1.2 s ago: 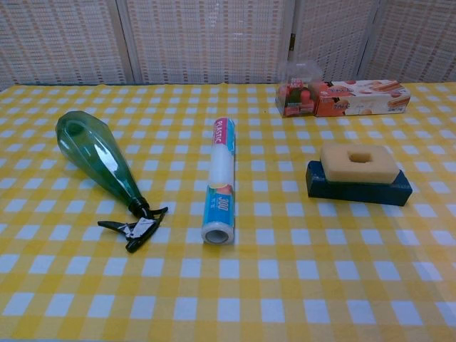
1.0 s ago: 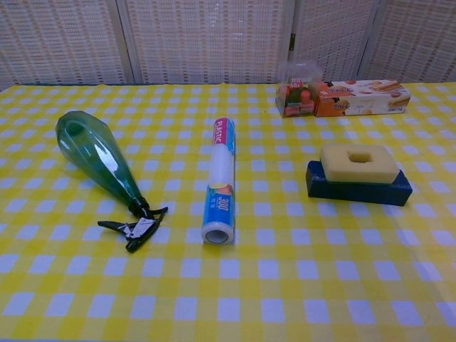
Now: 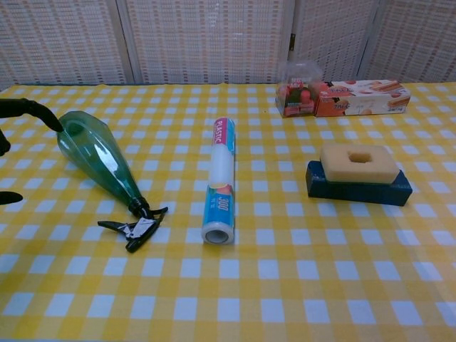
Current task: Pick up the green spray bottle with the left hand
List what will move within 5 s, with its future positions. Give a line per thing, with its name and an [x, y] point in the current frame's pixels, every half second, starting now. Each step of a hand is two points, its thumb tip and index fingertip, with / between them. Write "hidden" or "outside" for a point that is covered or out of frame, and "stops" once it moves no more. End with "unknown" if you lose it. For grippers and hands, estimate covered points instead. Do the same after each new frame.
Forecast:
green spray bottle: [105, 171] [105, 171] [105, 171] [106, 170] [104, 167] [92, 154] [95, 118] [89, 92] [65, 102] [57, 120] [56, 122]
left robot hand: [21, 197]/[61, 130] [77, 201]/[123, 150] [114, 207]/[155, 163] [124, 203]/[159, 172] [114, 204]/[142, 180] [106, 182]/[123, 162] [87, 121]/[99, 98] [55, 64]/[64, 40] [28, 56]/[39, 38] [25, 71]/[37, 58] [31, 80]/[40, 63]

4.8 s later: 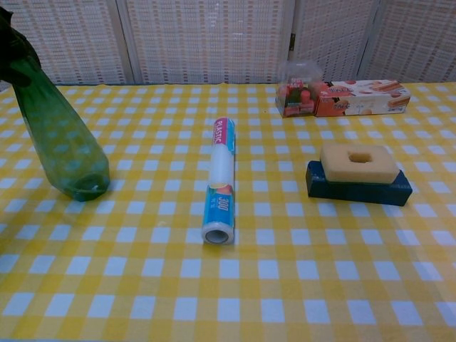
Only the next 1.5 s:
left robot hand: [29, 82]/[40, 68] [32, 75]/[41, 54] [24, 73]/[47, 48] outside

